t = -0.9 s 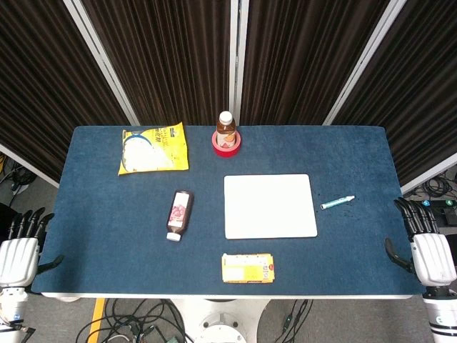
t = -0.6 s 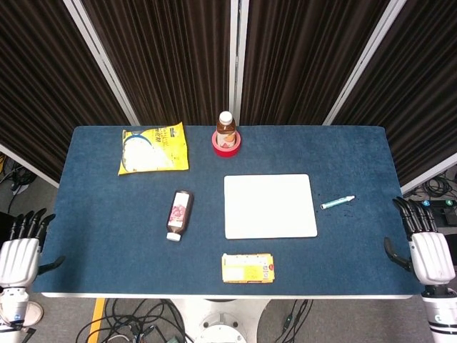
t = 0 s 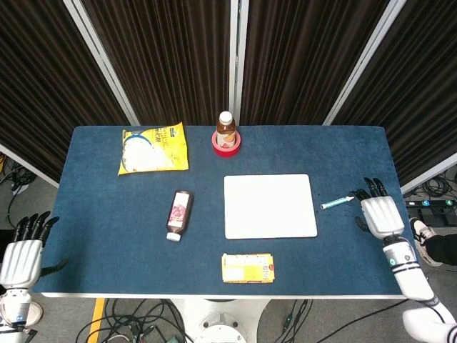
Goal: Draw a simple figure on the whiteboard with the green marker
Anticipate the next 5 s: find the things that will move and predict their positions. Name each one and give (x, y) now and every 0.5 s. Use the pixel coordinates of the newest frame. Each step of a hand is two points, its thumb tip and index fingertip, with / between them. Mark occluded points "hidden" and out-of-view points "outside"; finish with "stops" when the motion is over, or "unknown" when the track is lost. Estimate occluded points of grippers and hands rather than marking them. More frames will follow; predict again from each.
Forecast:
green and white marker: (338, 202) (338, 202) (338, 202) (336, 200) (320, 200) (278, 198) (265, 199) (248, 204) (239, 206) (257, 202) (238, 211)
left robot hand: (67, 260)/(59, 218) (65, 262)/(56, 219) (64, 263)/(55, 219) (63, 263)/(54, 220) (64, 264)/(55, 221) (65, 266)/(56, 222) (64, 267)/(55, 224) (62, 269)/(52, 224) stops
right robot hand: (356, 218)/(351, 194) (334, 207)/(329, 191) (331, 204)/(323, 193) (329, 202)/(321, 191) (313, 201)/(307, 192) (275, 196)/(273, 188) (262, 197)/(261, 189) (246, 202)/(246, 194) (237, 204)/(236, 197) (255, 200)/(254, 192) (236, 209)/(234, 202)

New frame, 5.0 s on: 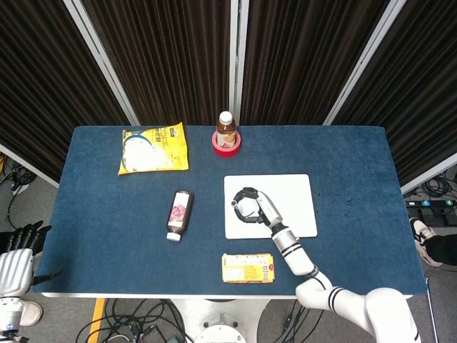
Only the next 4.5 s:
green and white marker: (238, 211) (249, 207) (259, 208) (259, 209) (252, 209) (249, 216) (266, 219) (309, 202) (338, 201) (337, 202)
right robot hand: (236, 209)/(234, 202) (248, 206)/(246, 198) (257, 206)/(256, 199) (257, 207)/(255, 200) (250, 208)/(248, 200) (247, 217)/(245, 209) (261, 221)/(259, 213) (301, 206)/(296, 197) (329, 204)/(320, 194) (328, 206)/(319, 196)

